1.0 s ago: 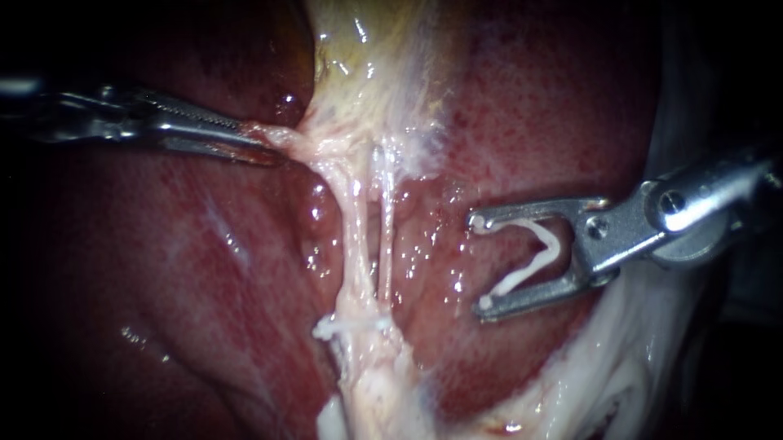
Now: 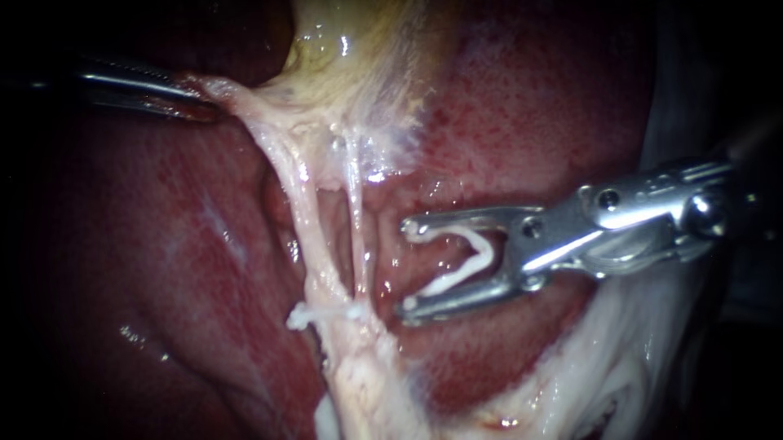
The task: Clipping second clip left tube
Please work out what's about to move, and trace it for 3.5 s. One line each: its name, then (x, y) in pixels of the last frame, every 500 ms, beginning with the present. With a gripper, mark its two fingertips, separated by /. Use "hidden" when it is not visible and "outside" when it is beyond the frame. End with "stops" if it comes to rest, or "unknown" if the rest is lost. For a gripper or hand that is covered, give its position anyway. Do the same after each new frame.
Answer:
white surgical clip: (450, 263) (412, 274) (375, 285) (341, 295) (310, 311) (300, 316) (296, 319) (292, 321)
right gripper: (404, 227)/(398, 314) (370, 243)/(363, 321) (336, 260)/(329, 327) (304, 272)/(295, 333) (270, 286)/(261, 351) (258, 297)/(251, 348) (252, 309)/(247, 340) (247, 318)/(243, 334)

